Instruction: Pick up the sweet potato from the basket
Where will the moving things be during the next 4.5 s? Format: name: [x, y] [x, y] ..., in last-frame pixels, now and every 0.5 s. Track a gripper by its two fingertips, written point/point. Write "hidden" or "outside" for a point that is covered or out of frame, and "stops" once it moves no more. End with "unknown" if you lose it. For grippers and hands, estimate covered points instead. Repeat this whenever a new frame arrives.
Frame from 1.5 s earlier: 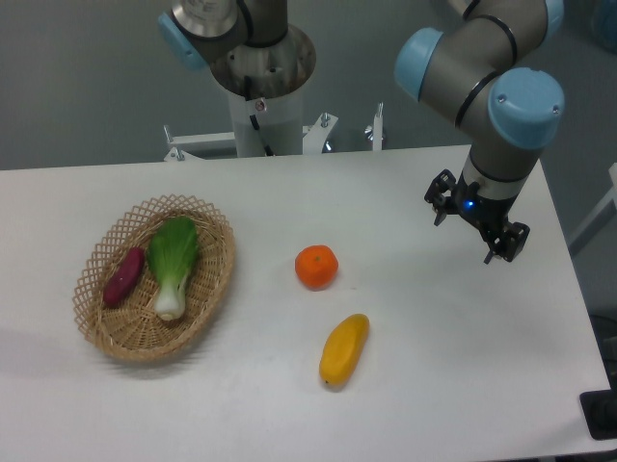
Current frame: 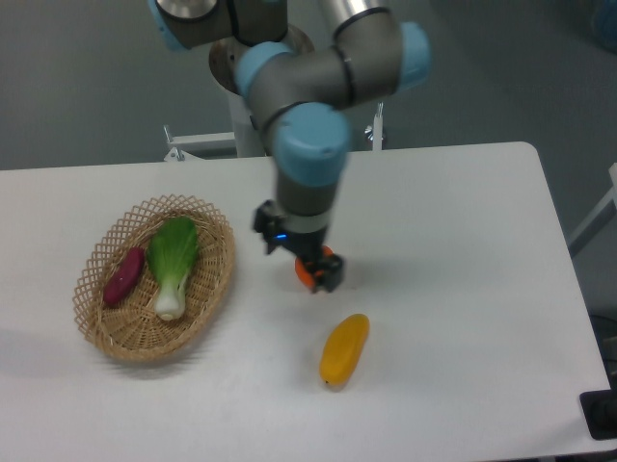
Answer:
purple sweet potato: [123, 276] [123, 276] [123, 276] [123, 276] [123, 276] [135, 280] [148, 285] [252, 303] [390, 282] [461, 250]
gripper: [319, 286]/[277, 251] [214, 312]/[178, 274] [155, 314]/[126, 274] [141, 310]/[114, 270] [132, 309]/[107, 269] [120, 295]/[114, 285] [121, 295]/[117, 288] [265, 317]/[257, 312] [398, 291]/[390, 287] [470, 257]/[462, 252]

